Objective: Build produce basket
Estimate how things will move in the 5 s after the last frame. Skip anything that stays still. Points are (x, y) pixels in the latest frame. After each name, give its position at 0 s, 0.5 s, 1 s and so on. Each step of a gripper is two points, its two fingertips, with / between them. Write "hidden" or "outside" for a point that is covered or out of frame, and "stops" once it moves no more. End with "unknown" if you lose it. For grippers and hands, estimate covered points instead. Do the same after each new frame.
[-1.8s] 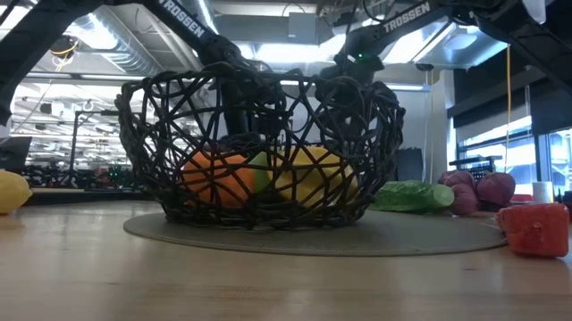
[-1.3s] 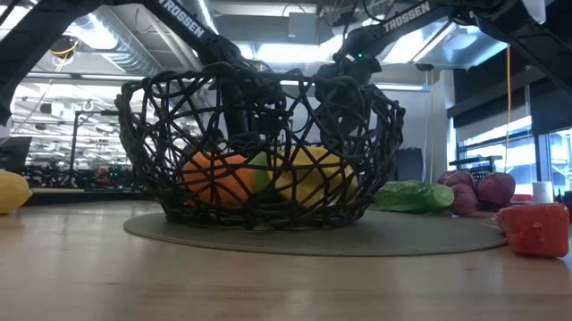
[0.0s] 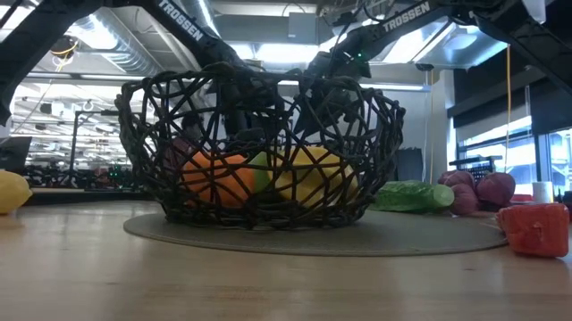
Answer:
red apple: hidden hidden hidden hidden hidden hidden hidden (233, 149) (231, 122) (226, 101) (225, 90)
robot's left gripper: (250, 182)/(258, 181) (250, 183)/(257, 183) (249, 190)/(255, 192) (246, 189)/(255, 192) (247, 190)/(254, 192) (246, 190)/(253, 191) (238, 184)/(244, 185) (226, 156)/(232, 155) (220, 123)/(226, 117) (214, 104)/(215, 93) (221, 92)/(213, 77)
robot's right gripper: (304, 134)/(296, 131) (304, 134)/(296, 131) (303, 133)/(295, 131) (303, 133)/(295, 131) (303, 134)/(295, 131) (303, 133)/(295, 131) (303, 133)/(295, 131) (303, 133)/(295, 131) (304, 133)/(296, 131) (321, 87)/(309, 89) (333, 20)/(318, 26)

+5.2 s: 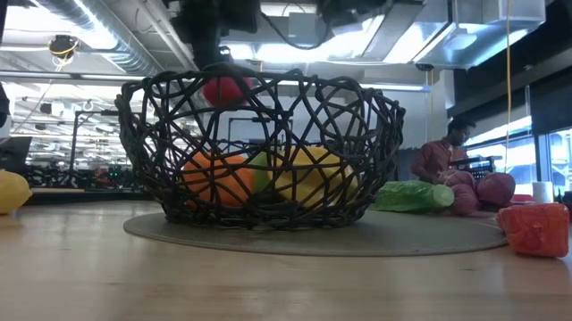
red apple: (226, 87) (227, 144) (229, 168) (229, 169) (233, 171) (238, 174) stops
green pear: (268, 172) (268, 172) (268, 172) (268, 172) (272, 170) (276, 169) stops
robot's left gripper: (220, 95)/(211, 80) (219, 144)/(209, 136) (216, 165)/(209, 161) (214, 165)/(209, 162) (224, 166)/(220, 162) (220, 166)/(217, 160) (218, 163)/(215, 161) (235, 114)/(236, 111) (229, 91)/(242, 84) (167, 72)/(187, 62) (102, 74)/(109, 71)
robot's right gripper: (341, 2)/(325, 8) outside outside outside outside outside outside outside outside outside/(345, 12) outside

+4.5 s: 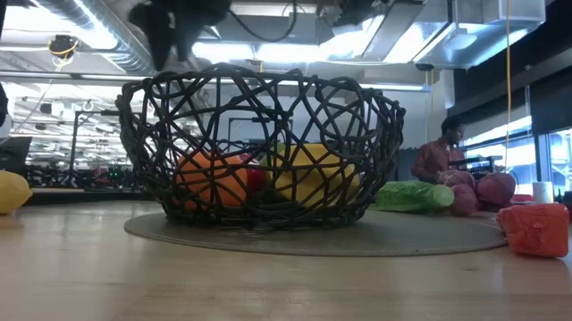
yellow lemon: (3, 192) (3, 192) (3, 192) (3, 192) (3, 192) (3, 192) (3, 192) (3, 192) (3, 192) (50, 115) (136, 73)
robot's left gripper: (167, 72)/(187, 62) (102, 74)/(109, 71) (24, 90)/(25, 102) outside outside outside outside outside/(1, 208) outside (2, 165)/(17, 164) (144, 77)/(159, 65)
robot's right gripper: outside/(345, 12) outside outside outside outside outside outside stops

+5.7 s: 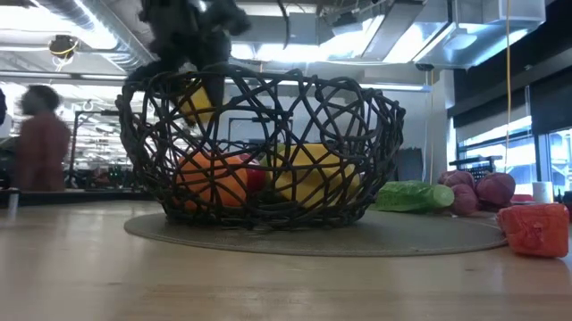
yellow lemon: (194, 103) (196, 136) (195, 137) (195, 138) (191, 149) (185, 164) stops
robot's left gripper: (200, 121)/(219, 108) (189, 155)/(209, 147) (184, 160)/(207, 150) (186, 160)/(208, 151) (186, 160)/(208, 151) (186, 162)/(214, 150) (204, 111)/(226, 93) (216, 96)/(232, 84) (219, 95)/(233, 85) (216, 102)/(233, 94) (212, 107)/(230, 100)
robot's right gripper: outside outside outside outside outside outside outside outside outside/(345, 12) (325, 83)/(323, 89) (315, 146)/(306, 145)

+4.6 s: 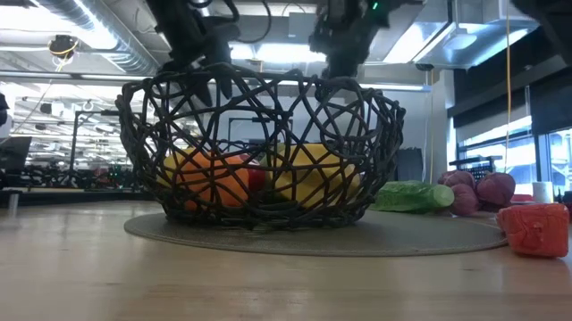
robot's right gripper: (322, 99)/(319, 103) (317, 158)/(307, 156) (318, 180)/(306, 178) (310, 180)/(299, 179) (306, 180)/(300, 179) (302, 179)/(294, 177) (298, 178)/(288, 176) (287, 175)/(278, 171) (306, 175)/(294, 176) (306, 171)/(292, 174) (312, 174)/(298, 177)

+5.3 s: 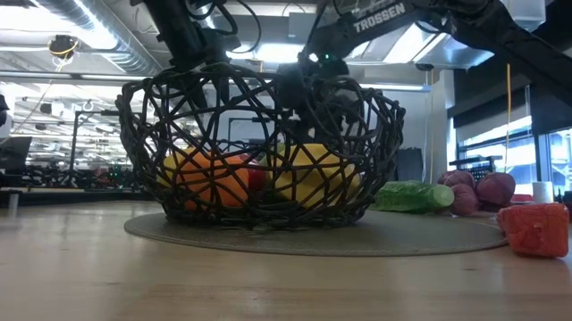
robot's right gripper: (314, 158)/(300, 161) (306, 147)/(291, 150) (312, 153)/(287, 154) (315, 153)/(288, 154) (307, 160)/(286, 161) (313, 186)/(295, 183) (309, 190)/(291, 186) (312, 203)/(295, 199) (308, 200)/(301, 198) (297, 157)/(294, 157) (297, 91)/(296, 97)

